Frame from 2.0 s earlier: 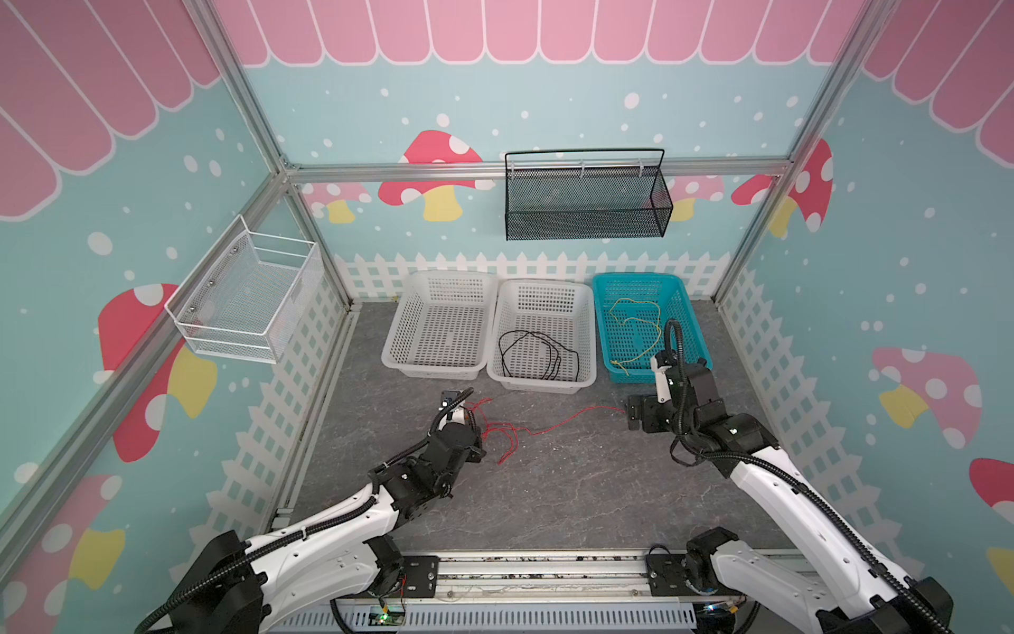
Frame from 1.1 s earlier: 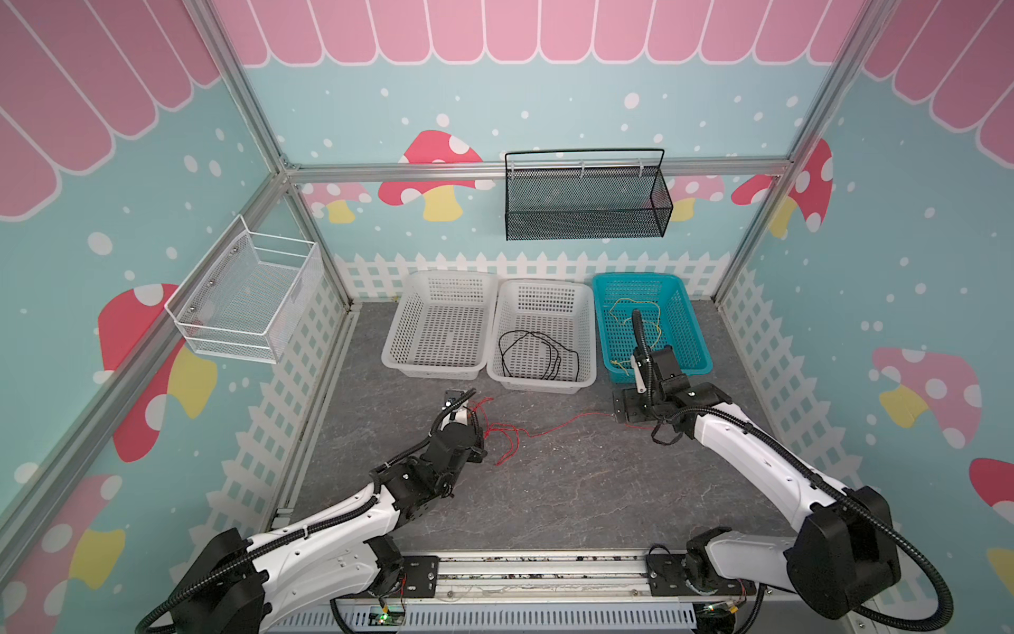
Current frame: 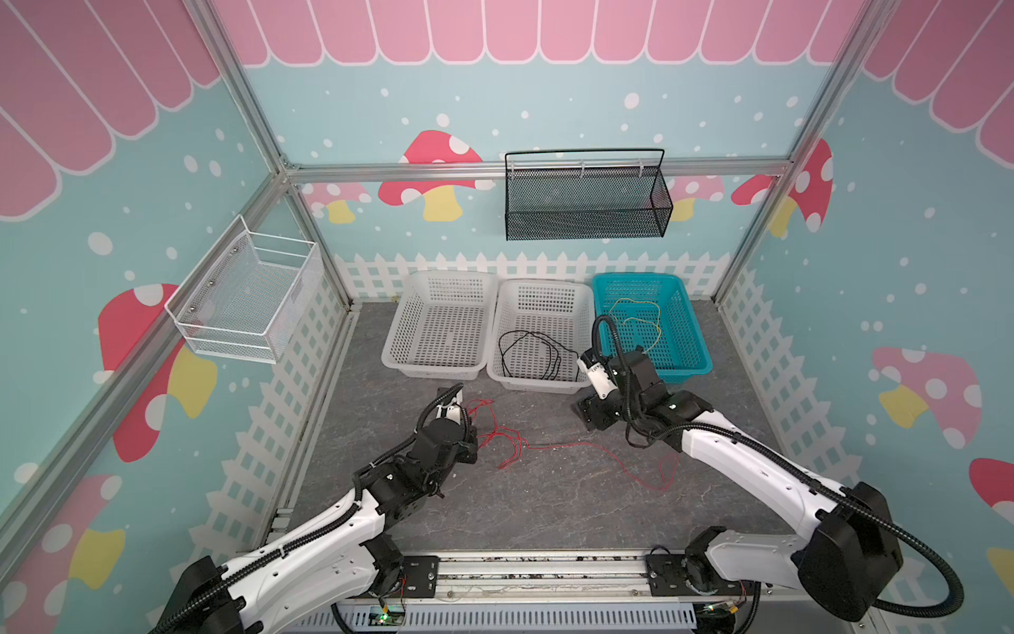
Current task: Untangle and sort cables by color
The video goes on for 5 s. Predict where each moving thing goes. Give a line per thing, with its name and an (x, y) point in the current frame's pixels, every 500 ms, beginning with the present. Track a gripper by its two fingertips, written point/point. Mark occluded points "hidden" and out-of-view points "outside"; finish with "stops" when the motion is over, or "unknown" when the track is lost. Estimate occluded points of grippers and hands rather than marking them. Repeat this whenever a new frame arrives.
red cable: (493, 430) (494, 428) (493, 426) (490, 422) (475, 406) (457, 407) (449, 401) (441, 393) (457, 408) stops
red cable: (586, 449) (584, 458) (581, 454) (575, 439) (574, 421) (582, 407) (580, 403) (577, 404) (587, 414) stops
robot's left gripper: (469, 420)/(470, 420) (472, 417)/(473, 417) (472, 417)/(473, 417) (465, 419)/(466, 419) (447, 415)/(448, 415) (414, 422)/(415, 422) (399, 410)/(401, 410) (382, 392)/(383, 392) (417, 408)/(418, 408) (417, 408)/(419, 407) (404, 412)/(424, 407)
robot's right gripper: (573, 407)/(598, 390) (539, 449)/(552, 429) (529, 445)/(540, 427) (527, 425)/(528, 424) (529, 414)/(529, 414) (582, 410)/(582, 410) (584, 406)/(584, 406) (570, 404)/(570, 404) (537, 423)/(550, 405) (509, 432)/(520, 414) (509, 421)/(509, 420)

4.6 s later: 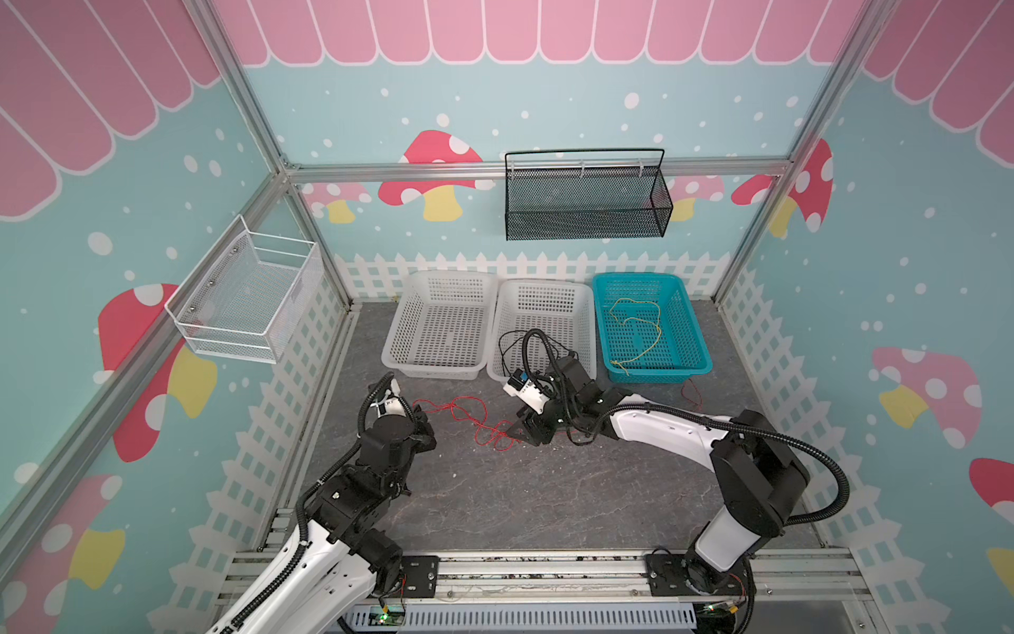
red cable: (459, 412) (461, 414) (462, 416) (473, 420) (485, 418) (488, 417) (488, 412) (483, 404) (467, 394) (444, 379) (450, 368)
red cable: (589, 417) (588, 412) (587, 408) (589, 406) (594, 407) (593, 407) (590, 409) (585, 414) (583, 422) (583, 434) (608, 408)
robot's left gripper: (417, 408)/(418, 407) (394, 416)/(432, 405) (386, 412)/(429, 400) (428, 402)/(466, 402) (468, 408)/(495, 418) (482, 414)/(497, 421) (491, 413)/(492, 413) (477, 398)/(478, 398) (474, 397)/(475, 397) (422, 369)/(423, 369) (377, 373)/(378, 373)
robot's right gripper: (508, 433)/(518, 417) (506, 415)/(507, 414) (502, 400)/(502, 400) (506, 414)/(506, 413) (502, 410)/(502, 410) (500, 412)/(500, 412) (499, 412)/(500, 408) (515, 419)/(531, 392) (521, 404)/(528, 394) (547, 421)/(547, 420) (583, 381)/(583, 380)

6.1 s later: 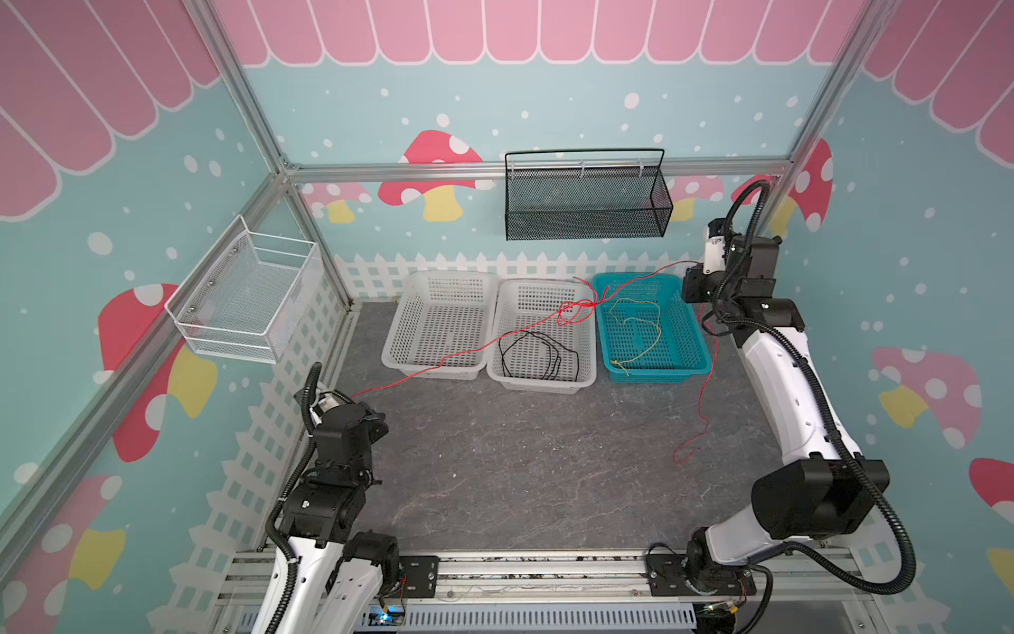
red cable: (480, 349) (480, 353) (487, 379) (496, 406) (505, 426) (505, 426) (507, 423) (481, 390) (441, 370) (422, 371) (423, 342)
red cable: (678, 330) (684, 330) (649, 338) (619, 346) (608, 346) (608, 346) (607, 346) (622, 347) (652, 365) (664, 377) (660, 376)
robot's left gripper: (352, 407)/(353, 406) (357, 413)/(358, 412) (382, 412)/(416, 395) (440, 391)/(476, 394) (476, 374)/(513, 391) (490, 368)/(525, 387) (506, 395)/(514, 400) (475, 372)/(476, 372) (409, 353)/(410, 353) (378, 353)/(380, 352) (392, 318)/(393, 318)
robot's right gripper: (695, 270)/(695, 270) (698, 272)/(699, 272) (651, 281)/(651, 281) (613, 300)/(614, 299) (607, 301)/(607, 301) (604, 302)/(604, 302) (605, 301)/(605, 301) (617, 295)/(617, 295) (637, 306)/(638, 306) (666, 320)/(667, 320) (653, 319)/(654, 319)

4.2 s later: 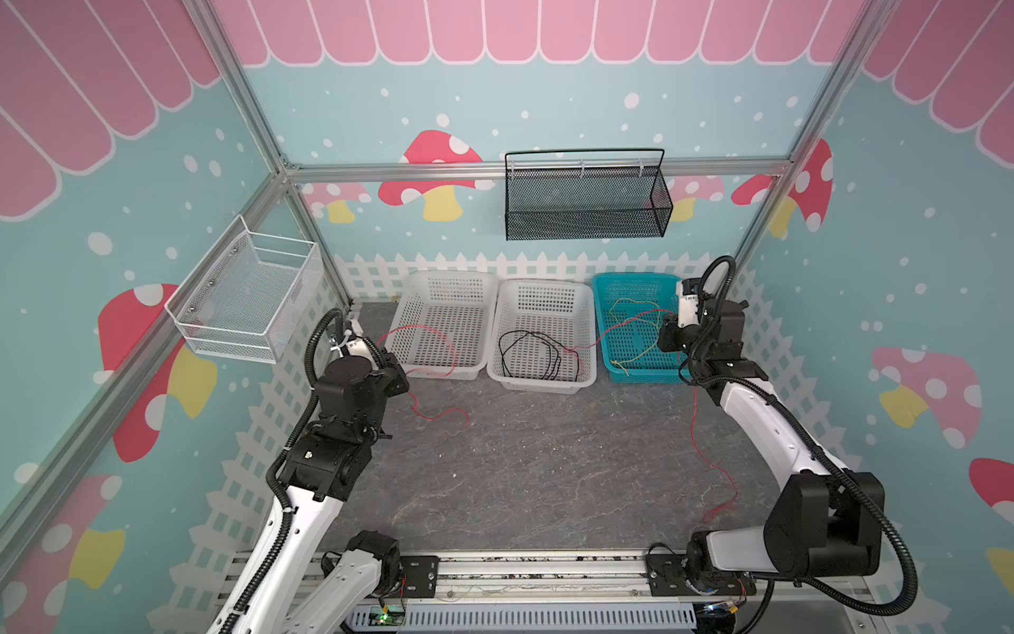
red cable: (426, 371) (420, 371) (424, 323) (434, 282) (448, 309) (453, 330) (453, 333) (453, 333) hidden (444, 327) (444, 330)
red cable: (665, 376) (662, 377) (659, 375) (656, 374) (656, 374) (655, 372) (651, 361) (642, 354) (623, 352) (599, 358) (582, 361)
robot's left gripper: (383, 350)/(384, 350) (387, 348)/(388, 348) (400, 301)/(401, 301) (416, 250)/(417, 250) (436, 281)/(437, 281) (440, 318)/(442, 317) (426, 325)/(462, 319) (438, 299)/(477, 297) (469, 313)/(509, 326) (509, 354)/(542, 381) (515, 364)/(536, 379)
robot's right gripper: (664, 316)/(664, 316) (659, 321)/(660, 321) (651, 318)/(651, 318) (645, 315)/(646, 315) (643, 316)/(644, 316) (642, 316)/(643, 316) (643, 306)/(643, 306) (643, 301)/(644, 300) (601, 305)/(602, 304) (555, 321)/(556, 320) (546, 329)/(547, 329)

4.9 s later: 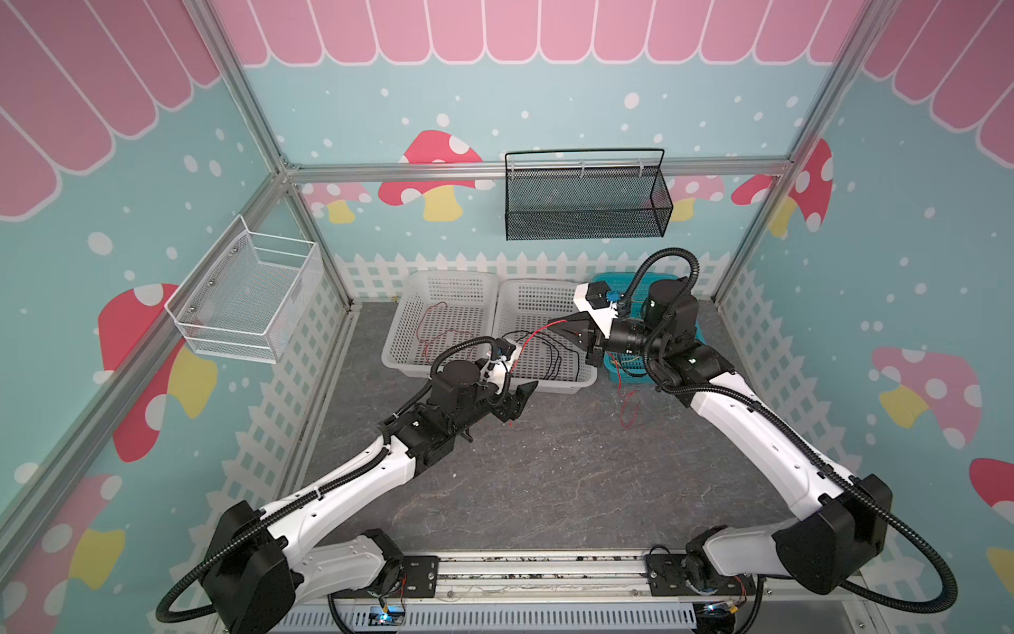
red cable: (581, 360) (583, 368) (572, 361) (561, 353) (554, 349) (546, 345) (543, 340) (540, 334) (538, 335) (538, 332) (495, 295)
robot's left gripper: (511, 364)/(536, 383) (530, 366)/(531, 367) (512, 356)/(513, 356) (506, 356)/(507, 356) (510, 358)/(511, 358) (541, 364)/(543, 366) (549, 358)/(555, 363) (538, 347)/(551, 356) (538, 346)/(554, 358) (543, 343)/(544, 343) (471, 290)/(472, 290)
robot's right gripper: (548, 325)/(548, 325) (544, 335)/(547, 329) (562, 365)/(584, 340) (570, 356)/(577, 350) (570, 344)/(571, 343) (551, 335)/(551, 334) (544, 325)/(544, 324) (544, 324)/(544, 323) (537, 328)/(537, 328) (536, 326)/(538, 321) (564, 322)/(590, 303)

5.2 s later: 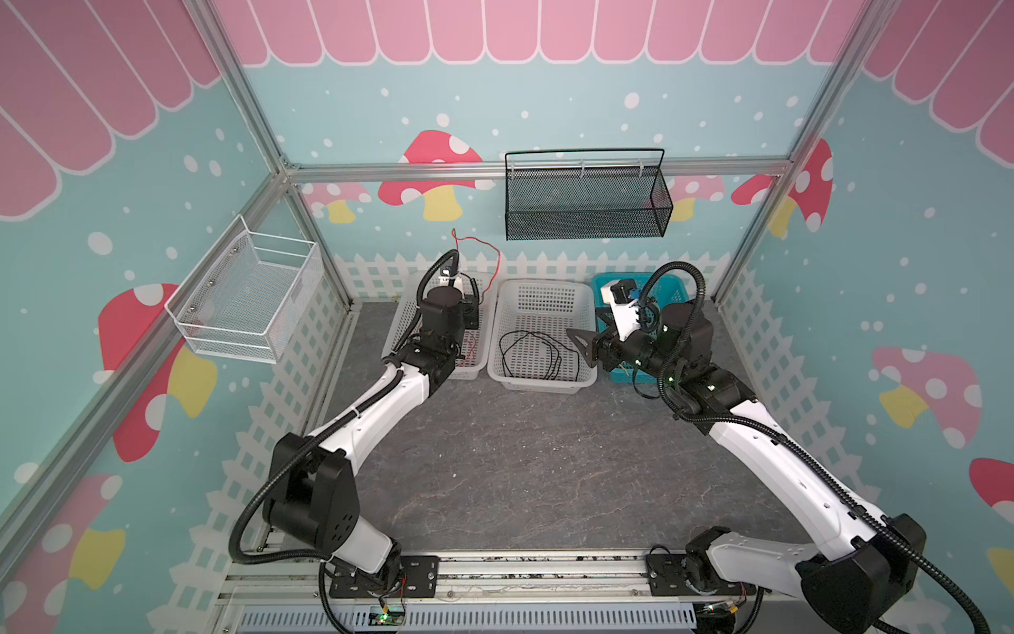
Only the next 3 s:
red cable: (477, 281) (474, 300) (474, 308) (485, 310) (496, 313) stops
robot's left gripper: (458, 289)/(459, 289) (453, 315)/(454, 315) (433, 333)/(466, 333) (427, 320)/(463, 320) (428, 329)/(464, 324) (397, 338)/(438, 333) (371, 380)/(413, 370)
robot's right gripper: (568, 330)/(594, 312) (571, 341)/(598, 324) (571, 347)/(599, 331) (576, 348)/(605, 331) (581, 350)/(612, 335) (618, 355)/(655, 346) (645, 384)/(683, 380)

